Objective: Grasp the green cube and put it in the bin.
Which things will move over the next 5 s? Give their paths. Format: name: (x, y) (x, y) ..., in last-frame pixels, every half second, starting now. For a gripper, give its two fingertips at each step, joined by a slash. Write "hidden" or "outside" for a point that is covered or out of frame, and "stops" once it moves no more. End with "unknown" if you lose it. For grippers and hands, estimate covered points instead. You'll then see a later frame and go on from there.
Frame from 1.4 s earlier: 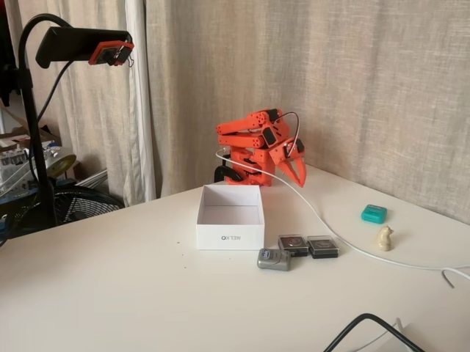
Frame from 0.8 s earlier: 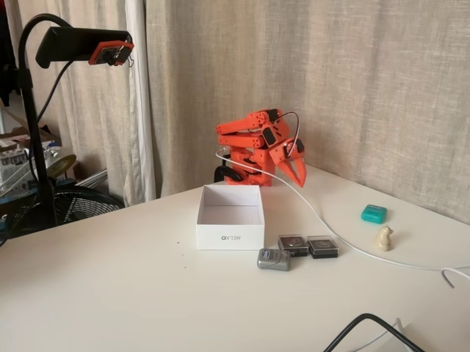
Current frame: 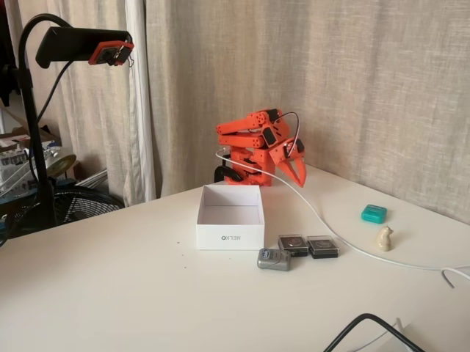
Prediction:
teal plastic case: (374, 214) (374, 214) (374, 214) (374, 214) (374, 214) (374, 214) (374, 214) (372, 214) (367, 213) (364, 213) (361, 214)
gripper: (303, 187)/(303, 186) (304, 186)/(304, 186) (335, 151)/(345, 144) (338, 184)/(366, 184) (351, 202)/(385, 203) (347, 203)/(387, 204) (351, 211)/(391, 213) (350, 212)/(388, 215) (347, 214)/(375, 217) (347, 215)/(367, 217) (348, 215)/(366, 217)

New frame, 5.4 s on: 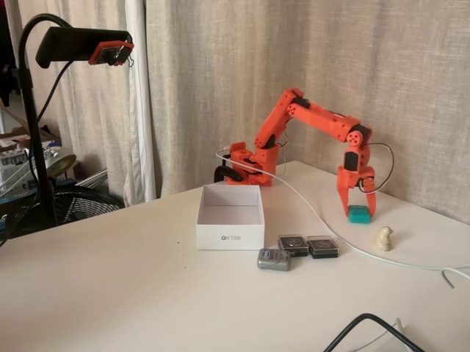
teal plastic case: (359, 214) (349, 192) (297, 194) (246, 206) (242, 224) hidden hidden hidden hidden hidden hidden
gripper: (349, 217)/(367, 218) (351, 199)/(372, 197) (277, 194)/(291, 195) (241, 208)/(249, 212) (237, 210)/(251, 213) (279, 202)/(311, 193) (366, 139)/(391, 107) (342, 157)/(366, 129) (330, 168)/(352, 143) (317, 180)/(342, 161) (307, 187)/(320, 180)

